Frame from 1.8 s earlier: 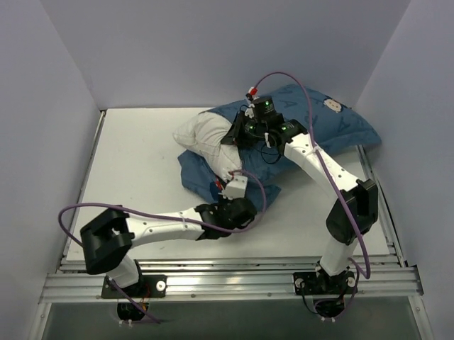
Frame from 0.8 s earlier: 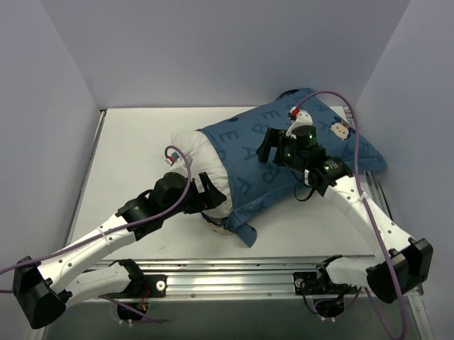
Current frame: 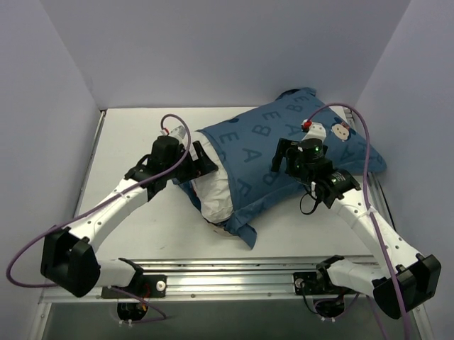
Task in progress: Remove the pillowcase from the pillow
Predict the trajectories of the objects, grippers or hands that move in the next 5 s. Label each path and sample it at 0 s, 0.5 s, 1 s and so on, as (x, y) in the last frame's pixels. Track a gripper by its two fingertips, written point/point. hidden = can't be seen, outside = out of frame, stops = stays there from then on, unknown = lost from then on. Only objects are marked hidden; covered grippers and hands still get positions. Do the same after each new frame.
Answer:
white pillow: (272, 157) (275, 157) (271, 158) (260, 158) (256, 159) (260, 148) (262, 143) (262, 143) (250, 150) (246, 164) (241, 174)
blue patterned pillowcase: (285, 153) (287, 153) (284, 152) (276, 147) (275, 145) (281, 141) (284, 139) (288, 132) (269, 125) (261, 135) (257, 142)
robot's left gripper: (199, 174)/(217, 167) (216, 181)/(222, 179) (218, 178)/(218, 178) (207, 176)/(207, 176) (203, 180)/(203, 180) (217, 144)/(217, 144) (219, 139)/(220, 139) (217, 146)/(217, 146) (216, 165)/(216, 165) (186, 201)/(205, 193) (177, 181)/(197, 171)
robot's right gripper: (274, 160)/(299, 164) (243, 175)/(269, 170) (232, 179)/(250, 173) (275, 151)/(275, 151) (263, 157)/(277, 159) (260, 181)/(276, 182) (252, 196)/(264, 195) (270, 187)/(270, 187) (287, 165)/(287, 165) (284, 179)/(298, 185) (272, 144)/(294, 146)

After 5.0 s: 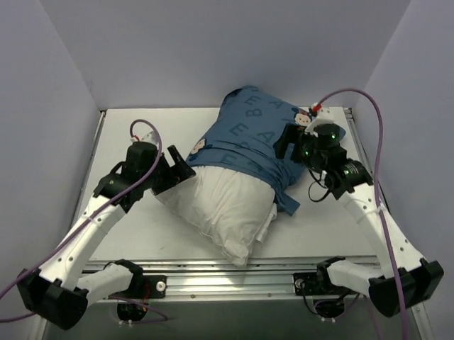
white pillow: (241, 174) (243, 174) (243, 177) (244, 182) (242, 188) (236, 183) (230, 181) (226, 180) (227, 180) (228, 178) (224, 174)
blue patterned pillowcase: (257, 142) (264, 140) (266, 139) (271, 141) (282, 162) (285, 167) (284, 163) (284, 160) (285, 160) (289, 159) (282, 149)
robot's left gripper: (175, 182)/(195, 172) (188, 186)/(201, 178) (196, 185)/(196, 185) (195, 185)/(195, 185) (187, 186)/(188, 186) (178, 168)/(178, 168) (170, 151)/(193, 144) (214, 191)/(239, 194) (233, 192)/(234, 192) (230, 189)/(230, 189) (210, 170)/(210, 170)
robot's right gripper: (275, 146)/(296, 148) (212, 144)/(233, 133) (194, 163)/(208, 148) (219, 136)/(219, 136) (259, 122)/(259, 122) (261, 121)/(276, 121) (276, 158)/(299, 161) (277, 165)/(299, 169) (262, 173)/(283, 172) (256, 183)/(257, 183) (289, 154)/(289, 154)

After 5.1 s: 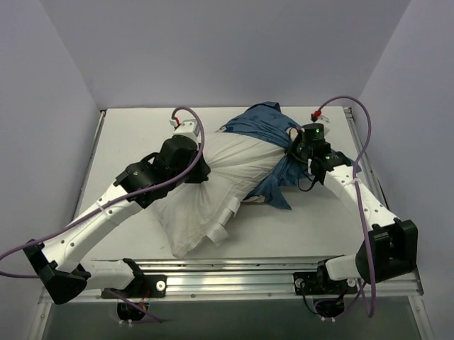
white pillow: (223, 174) (228, 183) (231, 193) (232, 194) (233, 200) (234, 214) (231, 220) (222, 220) (209, 205) (180, 201) (174, 177)
blue patterned pillowcase: (280, 147) (278, 144) (285, 145) (287, 146) (281, 148) (283, 153) (286, 162) (287, 171) (297, 161) (302, 157) (302, 156)
robot's left gripper: (206, 168)/(206, 168) (184, 182)/(184, 182) (184, 163)/(209, 161) (216, 166)/(239, 164) (231, 174)/(231, 174) (229, 182)/(230, 182) (223, 185)/(224, 185) (208, 188)/(208, 188) (184, 190)/(184, 190) (161, 177)/(162, 177) (155, 143)/(155, 142)
robot's right gripper: (289, 152)/(289, 152) (290, 152)/(290, 152) (296, 182)/(297, 182) (298, 181)/(303, 183) (260, 133)/(283, 131) (223, 148)/(241, 138) (244, 140)/(244, 140) (285, 120)/(285, 120) (336, 108)/(336, 108) (339, 98)/(339, 98) (334, 94)/(334, 94)

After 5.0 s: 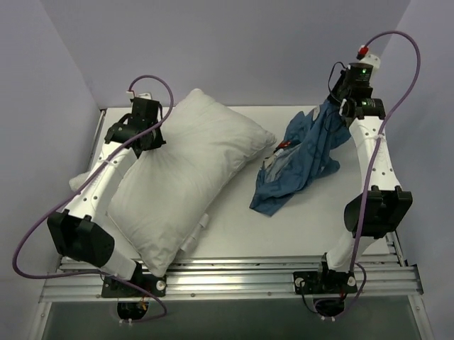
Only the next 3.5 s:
white pillow: (174, 177) (158, 167) stops
blue patterned pillowcase: (302, 157) (332, 107) (326, 150) (280, 177) stops
robot's left gripper: (155, 142)/(155, 142) (134, 132)/(134, 132) (127, 135)/(144, 127) (102, 136)/(129, 124) (87, 165)/(116, 155) (57, 177)/(91, 164) (28, 203)/(64, 189) (24, 223)/(58, 207)
robot's right gripper: (334, 94)/(334, 94) (397, 14)/(397, 14) (296, 117)/(296, 117) (239, 195)/(241, 194) (218, 211)/(241, 201) (312, 109)/(343, 119) (407, 134)/(443, 153) (405, 166)/(441, 181)

